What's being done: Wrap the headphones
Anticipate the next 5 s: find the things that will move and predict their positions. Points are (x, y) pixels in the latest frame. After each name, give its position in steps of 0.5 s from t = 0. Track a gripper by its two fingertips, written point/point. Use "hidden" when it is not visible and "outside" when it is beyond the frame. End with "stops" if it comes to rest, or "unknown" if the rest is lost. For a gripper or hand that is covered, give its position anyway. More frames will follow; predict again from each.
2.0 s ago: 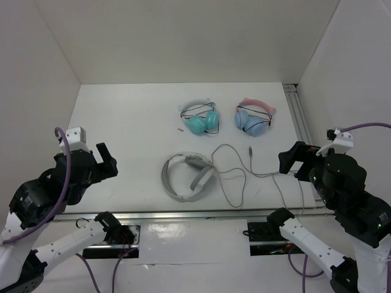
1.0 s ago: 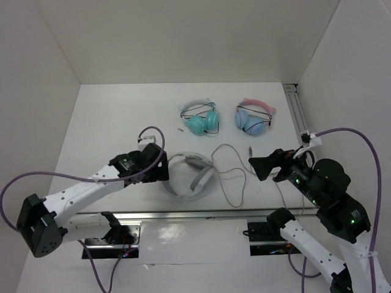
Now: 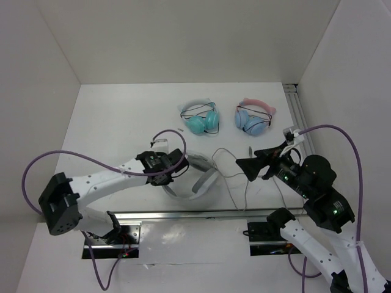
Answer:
grey-white wired headphones: (191, 175) (164, 129) (131, 106) (127, 106) (130, 107) (149, 126) (174, 156) (189, 180) (192, 188) (184, 170) (181, 150)
robot's left gripper: (160, 178)/(162, 178) (123, 133)/(126, 133) (82, 119)/(85, 118) (87, 115)/(90, 114) (92, 115)/(95, 115) (98, 128)/(101, 127) (148, 148)/(150, 149) (170, 163)/(172, 165) (171, 165)/(173, 167) (157, 151)/(159, 152) (143, 129)/(146, 129)
robot's right gripper: (235, 158)/(252, 150) (212, 160)/(222, 143) (202, 149)/(218, 137) (187, 155)/(200, 137) (197, 148)/(197, 148) (191, 165)/(191, 165) (208, 134)/(208, 134) (222, 120)/(222, 120) (229, 113)/(229, 113) (221, 109)/(221, 109) (202, 107)/(202, 107)

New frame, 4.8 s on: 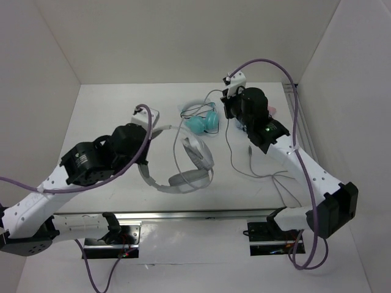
grey-white wired headphones: (178, 161) (185, 135) (174, 103) (155, 83) (142, 76) (137, 85) (158, 125) (180, 151) (191, 153) (192, 159) (187, 148)
robot's left gripper: (145, 144)/(147, 145) (151, 123)/(154, 123) (139, 103)/(142, 103) (115, 93)/(118, 92) (107, 88)/(109, 86) (99, 96)/(102, 95) (133, 125)/(135, 125) (144, 144)/(146, 144) (163, 149)/(165, 150) (163, 148)/(165, 149) (156, 129)/(158, 131)
robot's right gripper: (222, 99)/(222, 99) (184, 129)/(184, 129) (175, 147)/(176, 146) (176, 161)/(176, 159) (169, 187)/(169, 185) (165, 193)/(165, 193) (172, 151)/(172, 151) (204, 106)/(204, 106) (203, 102)/(203, 102) (204, 100)/(208, 96) (176, 142)/(178, 138)

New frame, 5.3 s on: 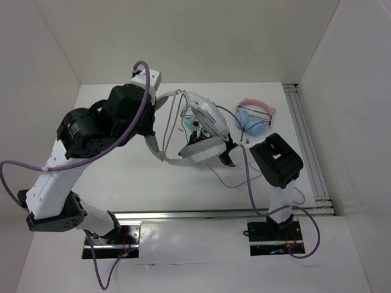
grey-white wired headphones: (188, 128) (149, 99) (139, 80) (140, 100) (176, 139) (177, 151) (176, 151) (179, 141) (164, 97) (165, 115) (178, 147)
robot's left gripper: (150, 116)/(153, 117) (109, 102)/(112, 102) (104, 89)/(106, 88) (110, 111)/(112, 111) (145, 134)/(148, 135) (149, 147)/(151, 148) (145, 141)/(147, 142) (142, 132)/(145, 133) (133, 101)/(135, 101) (133, 115)/(135, 115) (145, 137)/(147, 138)
robot's right gripper: (179, 153)/(180, 152) (184, 159)/(184, 159) (175, 195)/(176, 195) (166, 183)/(166, 183) (186, 120)/(186, 120) (202, 92)/(202, 92) (210, 102)/(210, 102) (215, 78)/(215, 78) (181, 164)/(181, 164) (182, 157)/(182, 157) (213, 95)/(213, 95)

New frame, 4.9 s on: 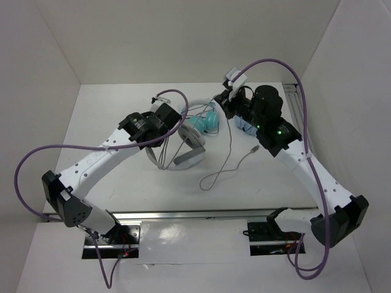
grey-white wired headphones: (176, 145) (194, 162) (188, 145) (189, 125) (161, 88) (144, 89) (157, 125) (186, 162) (185, 171) (187, 157) (190, 136)
robot's left gripper: (144, 137)/(147, 137) (162, 148)/(165, 149) (153, 131)/(156, 132) (149, 111)/(152, 111) (119, 90)/(122, 89) (107, 98)/(110, 97) (131, 126)/(134, 126) (158, 149)/(160, 150) (156, 156)/(158, 157) (150, 139)/(153, 140) (156, 120)/(159, 121)
robot's right gripper: (213, 96)/(213, 96) (207, 93)/(207, 93) (188, 107)/(188, 107) (169, 147)/(169, 146) (178, 166)/(178, 166) (163, 189)/(163, 189) (173, 140)/(173, 140) (204, 109)/(204, 109) (210, 104)/(212, 103) (184, 146)/(185, 145) (173, 161)/(175, 159)

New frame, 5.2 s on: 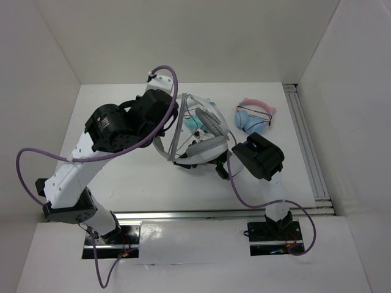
grey-white wired headphones: (192, 130) (182, 124) (182, 125) (181, 124) (172, 110) (164, 103) (172, 138) (188, 171) (197, 179) (189, 187) (188, 178)
robot's left gripper: (153, 118)/(156, 118) (143, 115)/(146, 116) (146, 117)/(148, 118) (142, 116)/(145, 117) (130, 110)/(133, 110) (128, 103)/(131, 103) (144, 136)/(146, 137) (160, 159)/(162, 160) (171, 164)/(174, 165) (161, 163)/(163, 164) (160, 152)/(162, 154)
robot's right gripper: (174, 162)/(177, 159) (176, 159)/(180, 153) (173, 153)/(181, 143) (171, 153)/(177, 146) (184, 161)/(184, 161) (169, 190)/(169, 190) (183, 161)/(183, 161) (210, 144)/(210, 144) (215, 137)/(217, 136) (208, 138)/(212, 135) (198, 152)/(201, 148)

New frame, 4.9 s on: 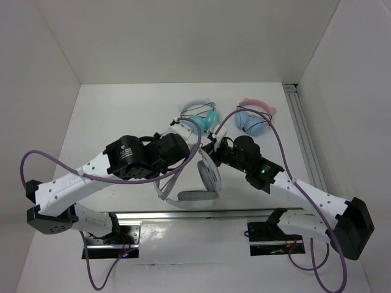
grey-white wired headphones: (189, 179) (187, 169) (185, 152) (181, 150) (176, 155) (174, 156) (172, 157) (167, 152) stops
robot's left gripper: (160, 154)/(162, 156) (158, 152)/(160, 153) (153, 141)/(156, 142) (148, 148)/(151, 148) (143, 160)/(145, 159) (146, 171)/(148, 170) (148, 174)/(150, 173) (143, 162)/(145, 161) (138, 163)/(156, 151) (120, 151)/(142, 142) (77, 175)/(100, 167)
robot's right gripper: (199, 151)/(201, 148) (205, 151)/(219, 139) (221, 142)/(242, 137) (220, 143)/(241, 138) (218, 145)/(238, 140) (216, 147)/(236, 141) (215, 148)/(235, 141) (209, 153)/(229, 145) (205, 151)/(224, 141) (234, 135)/(256, 128) (281, 150)/(307, 149)

